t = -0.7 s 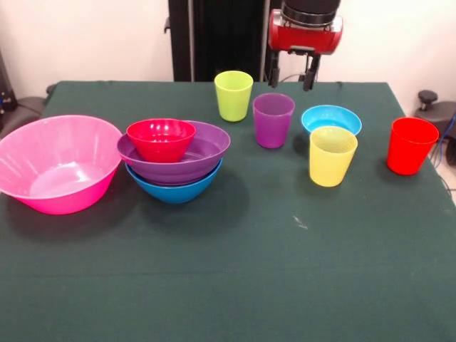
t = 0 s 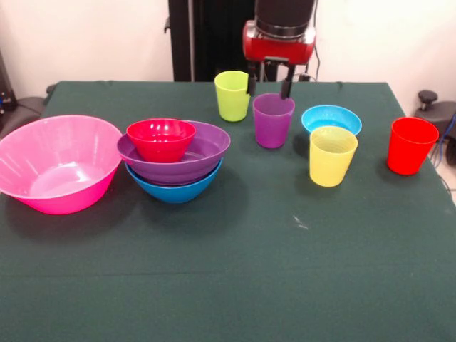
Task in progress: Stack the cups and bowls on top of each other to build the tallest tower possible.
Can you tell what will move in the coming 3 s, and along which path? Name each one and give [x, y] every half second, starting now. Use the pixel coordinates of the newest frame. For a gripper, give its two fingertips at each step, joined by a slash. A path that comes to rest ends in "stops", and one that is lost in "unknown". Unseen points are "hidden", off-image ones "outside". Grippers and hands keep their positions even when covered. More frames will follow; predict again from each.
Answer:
gripper: [281, 99]/[256, 96] [274, 111]/[250, 109] [278, 118]/[255, 118] [279, 110]/[255, 110] [270, 82]/[245, 81] [249, 98]/[222, 97] [221, 134]/[194, 134]

